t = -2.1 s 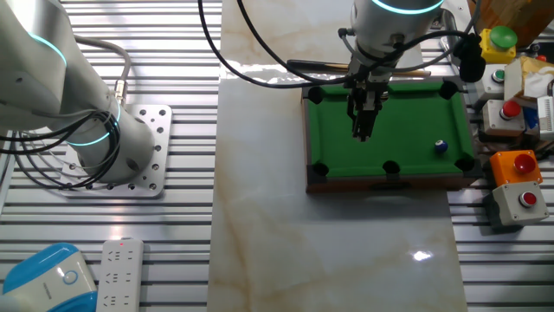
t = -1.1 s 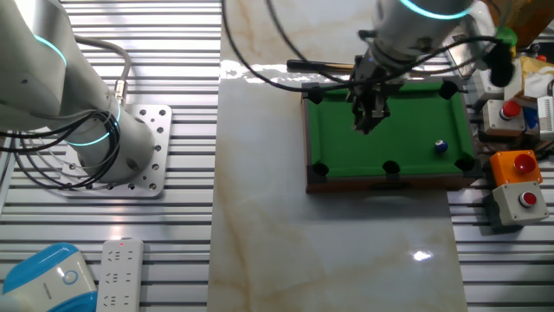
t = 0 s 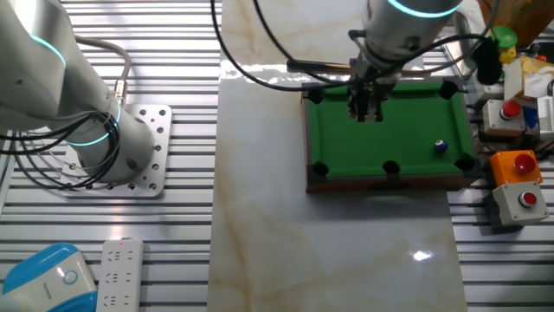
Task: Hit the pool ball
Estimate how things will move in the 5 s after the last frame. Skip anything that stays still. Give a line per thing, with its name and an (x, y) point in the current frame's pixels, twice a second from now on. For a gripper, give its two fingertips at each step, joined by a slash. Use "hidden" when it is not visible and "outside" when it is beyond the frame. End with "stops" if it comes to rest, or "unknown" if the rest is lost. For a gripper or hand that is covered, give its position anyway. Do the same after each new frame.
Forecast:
gripper: (353, 115)/(353, 115) (355, 113)/(355, 113) (352, 112)/(352, 112) (353, 111)/(353, 111) (354, 111)/(354, 111) (353, 111)/(353, 111) (353, 111)/(353, 111) (353, 111)/(353, 111) (354, 111)/(354, 111) (352, 110)/(352, 110) (352, 87)/(352, 87)

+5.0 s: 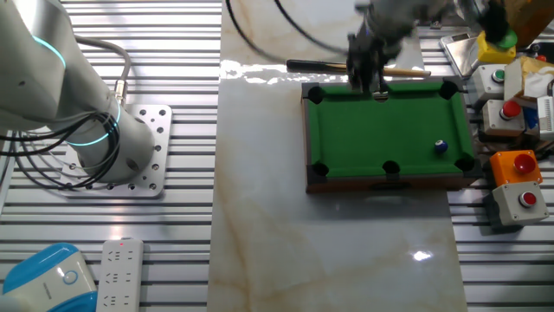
gripper: (352, 90)/(352, 90) (353, 61)/(353, 61) (355, 46)/(355, 46) (355, 53)/(355, 53) (355, 55)/(355, 55) (353, 63)/(353, 63) (353, 59)/(353, 67) (352, 54)/(354, 75) (351, 54)/(353, 80) (351, 58)/(353, 78) (351, 66)/(352, 70)

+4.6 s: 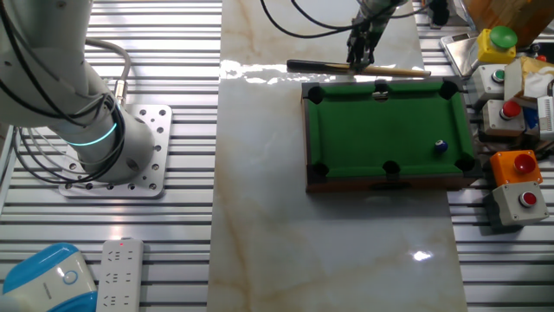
wooden pool cue with black handle: (357, 69) (357, 62) (358, 55) (358, 48) (352, 60) (348, 71) (340, 92) (341, 100) (347, 106) (353, 114) (350, 117)
gripper: (351, 62)/(352, 74) (351, 65)/(352, 69) (353, 54)/(354, 58) (352, 46)/(353, 51) (345, 57)/(345, 62) (341, 68)/(340, 73) (330, 91)/(328, 96) (335, 95)/(333, 100) (338, 102)/(337, 108) (345, 108)/(344, 114) (343, 111)/(341, 117)

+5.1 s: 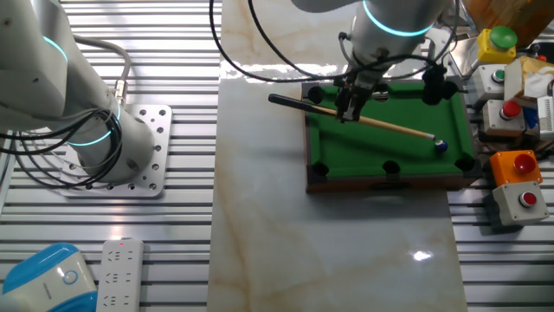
wooden pool cue with black handle: (350, 117) (344, 117) (339, 117) stops
gripper: (341, 112)/(340, 118) (336, 112)/(335, 118) (333, 112)/(332, 117) (331, 111)/(330, 117) stops

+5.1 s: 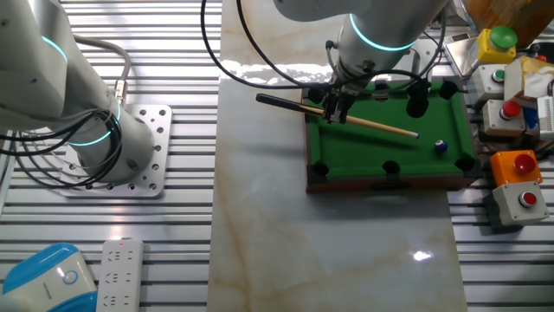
wooden pool cue with black handle: (336, 116) (336, 116) (354, 121) (367, 124) (362, 124) (355, 124) (354, 124) (356, 124) (359, 124) (365, 123) (376, 125)
gripper: (329, 111)/(328, 116) (329, 111)/(328, 116) (344, 116)/(343, 122) (368, 119)/(367, 125) (361, 119)/(360, 125) (348, 119)/(347, 125) (347, 119)/(346, 125) (349, 120)/(347, 125) (354, 119)/(354, 125) (360, 119)/(360, 125) (369, 123)/(370, 129)

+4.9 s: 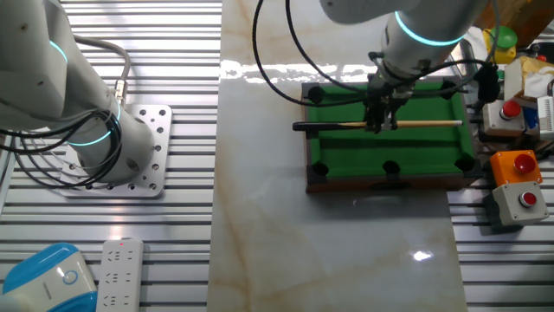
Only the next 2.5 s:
gripper: (369, 122)/(369, 128) (370, 123)/(371, 128) (370, 119)/(372, 131) (371, 105)/(375, 131) (372, 86)/(379, 118) (377, 82)/(381, 102)

